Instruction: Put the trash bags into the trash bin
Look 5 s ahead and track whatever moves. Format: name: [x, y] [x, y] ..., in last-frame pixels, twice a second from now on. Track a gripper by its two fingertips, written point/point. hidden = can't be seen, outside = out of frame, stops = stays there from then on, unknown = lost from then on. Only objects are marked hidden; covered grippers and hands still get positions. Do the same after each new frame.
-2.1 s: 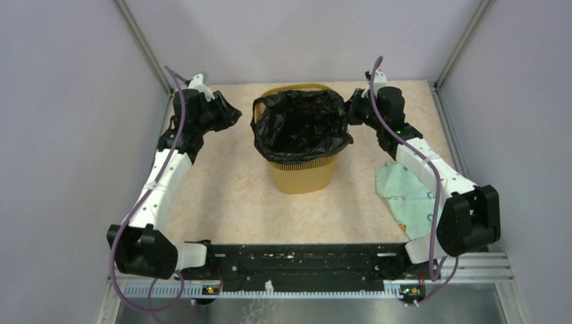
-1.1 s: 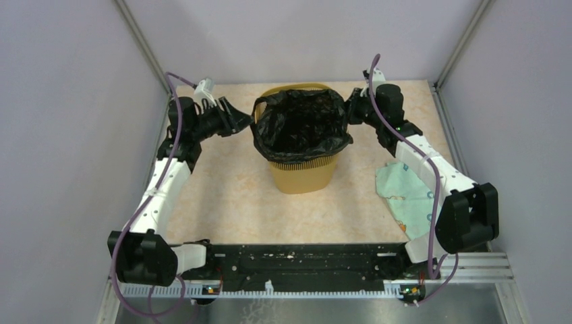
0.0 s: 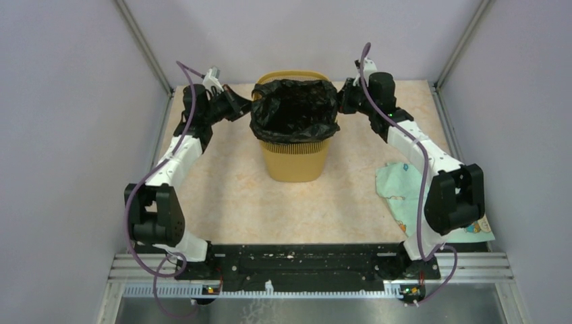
black trash bag: [294, 111] [303, 118] [305, 145] [304, 156] [306, 153] [309, 148] stops
yellow trash bin: [294, 126] [302, 130] [305, 153] [305, 161] [308, 161] stops
robot's left gripper: [258, 104]/[258, 104] [266, 118]/[266, 118] [267, 141]/[267, 141] [268, 138]/[268, 138] [271, 141]/[271, 141] [272, 129]/[272, 129] [274, 123]/[274, 123] [278, 120]/[278, 120] stops
robot's right gripper: [328, 101]/[328, 101] [332, 105]/[332, 105] [341, 143]/[343, 143] [351, 158]/[368, 156] [354, 164]/[371, 162] [360, 161]/[381, 157] [354, 137]/[372, 133] [324, 115]/[339, 111] [326, 115]/[336, 113] [339, 110]/[339, 110] [350, 105]/[351, 105]

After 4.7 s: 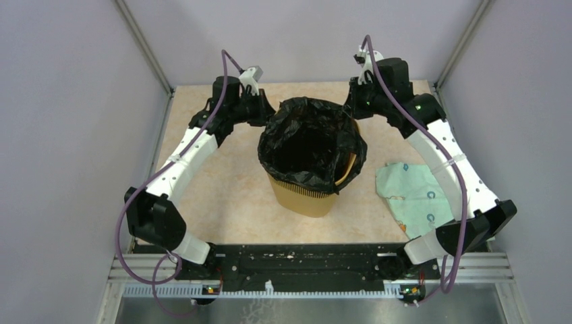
robot's right gripper: [344, 107]/[345, 107] [353, 109]/[353, 109] [352, 106]/[363, 104] [343, 119]/[346, 118] [361, 112]/[361, 112] [364, 117]/[364, 117] [356, 115]/[356, 115] [351, 107]/[351, 107] [350, 109]/[350, 109] [344, 104]/[344, 104] [346, 110]/[353, 112]

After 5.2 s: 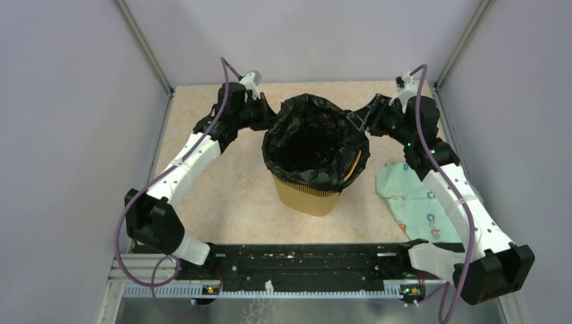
robot's left gripper: [281, 120]/[281, 120] [281, 120]/[281, 120] [282, 119]/[282, 119] [282, 119]/[282, 119] [283, 119]/[283, 119] [282, 119]/[282, 119] [281, 118]/[281, 118] [280, 131]/[280, 131] stops
robot's right gripper: [348, 115]/[358, 117] [356, 119]/[360, 120] [362, 119]/[362, 119] [367, 119]/[367, 119] [364, 125]/[364, 125] [356, 128]/[356, 128] [364, 123]/[366, 123] [371, 128]/[381, 130] [372, 146]/[382, 147] [363, 163]/[370, 164] [365, 162]/[365, 162]

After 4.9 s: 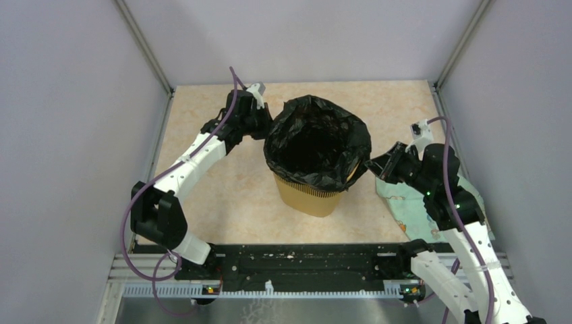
black trash bag: [317, 144] [318, 145] [311, 144] [301, 142] [302, 143] [302, 143] [303, 143] [304, 143] [299, 146] stops
yellow trash bin: [316, 158] [316, 158] [310, 156] [304, 154] stops
robot's left gripper: [280, 131]/[280, 131] [280, 132]/[280, 132] [282, 128]/[282, 128] [288, 108]/[288, 108] [291, 89]/[299, 89] [260, 83]/[277, 82] [249, 118]/[266, 117] [251, 135]/[267, 136] [251, 138]/[260, 138] [257, 128]/[263, 129] [257, 127]/[264, 128]
robot's right gripper: [366, 162]/[367, 162] [361, 163]/[361, 163] [360, 158]/[360, 158] [332, 174]/[339, 175] [349, 172]/[365, 171] [350, 119]/[363, 118] [338, 122]/[349, 120] [341, 130]/[351, 128] [334, 143]/[342, 142] [338, 133]/[351, 132] [332, 144]/[341, 143]

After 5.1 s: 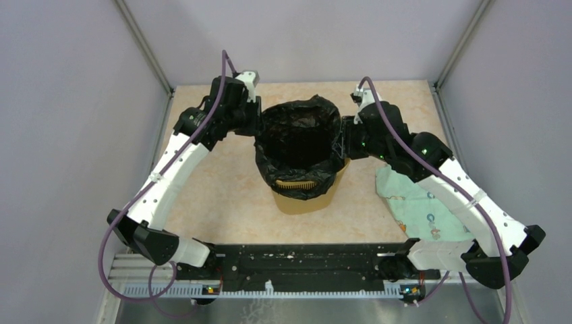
robot's left gripper: [257, 127]/[264, 127] [257, 126]/[263, 126] [257, 125]/[263, 125] [257, 125]/[264, 126] [257, 125]/[264, 126] [258, 126]/[265, 127] [260, 127]/[267, 127] [261, 123]/[269, 124] [270, 116]/[278, 118] [276, 113]/[284, 115] [277, 113]/[284, 115]
robot's right gripper: [335, 145]/[343, 144] [337, 145]/[342, 144] [353, 140]/[353, 140] [358, 138]/[358, 138] [360, 151]/[360, 151] [351, 157]/[351, 157] [344, 164]/[344, 164] [345, 160]/[366, 158] [349, 127]/[370, 123] [339, 116]/[353, 113] [342, 109]/[345, 108]

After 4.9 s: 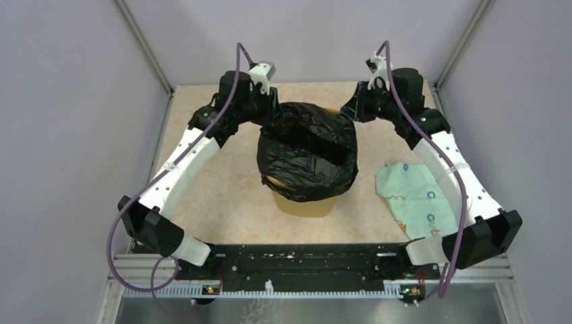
robot's left gripper: [277, 113]/[284, 115] [277, 113]/[284, 115] [278, 114]/[285, 116] [279, 114]/[286, 116] [281, 111]/[288, 113] [282, 109]/[289, 111] [284, 105]/[289, 106] [287, 102]/[289, 103] [289, 100]/[290, 101] stops
robot's right gripper: [342, 108]/[345, 108] [341, 109]/[353, 106] [340, 117]/[352, 112] [337, 117]/[352, 111] [345, 117]/[348, 115] [345, 105]/[347, 104] [341, 101]/[350, 99] [332, 111]/[347, 103] [318, 116]/[331, 106] [330, 102]/[330, 101] [334, 94]/[334, 93]

